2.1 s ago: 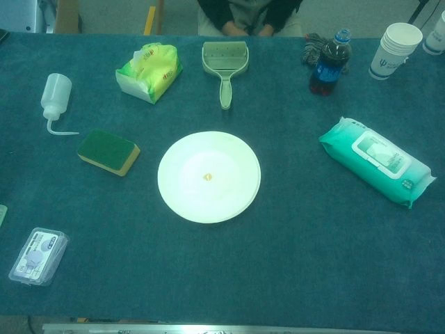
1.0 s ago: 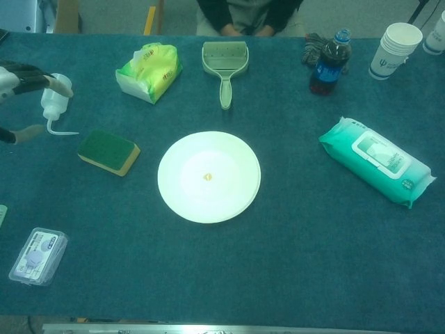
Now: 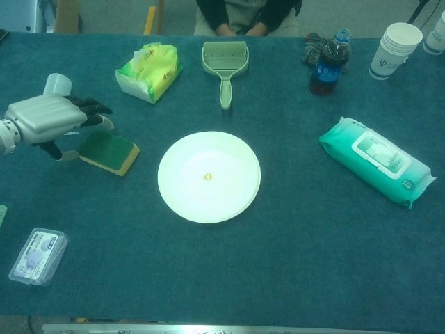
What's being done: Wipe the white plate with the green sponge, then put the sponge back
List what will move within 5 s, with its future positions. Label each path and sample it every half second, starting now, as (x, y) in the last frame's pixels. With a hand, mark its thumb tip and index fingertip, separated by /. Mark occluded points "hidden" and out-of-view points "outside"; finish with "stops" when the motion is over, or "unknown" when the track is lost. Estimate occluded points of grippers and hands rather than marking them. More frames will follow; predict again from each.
green and yellow sponge: (108, 152) (107, 153) (108, 154) (108, 149) (122, 148) (152, 155) (176, 165) (186, 170) (186, 167) (170, 150) (191, 164)
silver robot hand: (78, 154)/(112, 128) (72, 160)/(106, 132) (81, 164)/(108, 135) (81, 153)/(108, 126) (95, 150)/(123, 123) (126, 158)/(154, 130) (152, 167)/(180, 141) (164, 172)/(190, 145) (165, 168)/(190, 142) (149, 151)/(174, 125) (170, 162)/(197, 138)

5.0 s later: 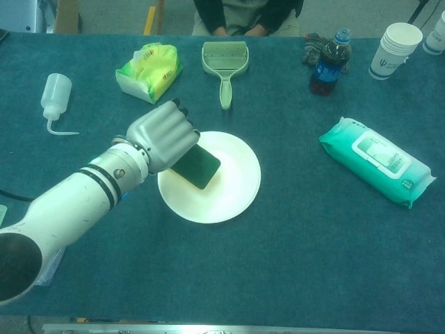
green and yellow sponge: (191, 164) (193, 166) (175, 152) (194, 163) (200, 166) (191, 160) (179, 148) (195, 155) (205, 160) (203, 158) (186, 146)
silver robot hand: (170, 162)/(197, 138) (172, 165)/(200, 143) (156, 151)/(184, 129) (175, 159)/(203, 137) (180, 163)/(208, 142) (171, 157)/(199, 135) (159, 146)/(187, 123) (175, 153)/(203, 130) (185, 158)/(212, 135) (183, 156)/(210, 133) (165, 145)/(192, 121)

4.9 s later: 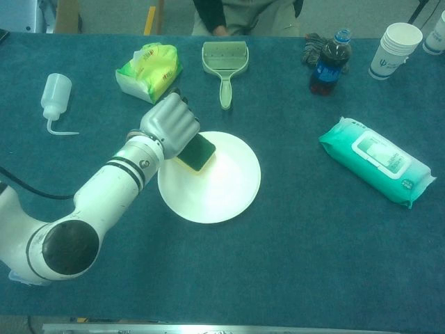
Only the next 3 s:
green and yellow sponge: (191, 149) (166, 133) (133, 119) (97, 126) (84, 151) (89, 153) (90, 154)
silver robot hand: (170, 148)/(197, 125) (146, 133)/(172, 109) (108, 120)/(133, 91) (72, 136)/(91, 99) (60, 161)/(80, 127) (63, 147)/(81, 102) outside

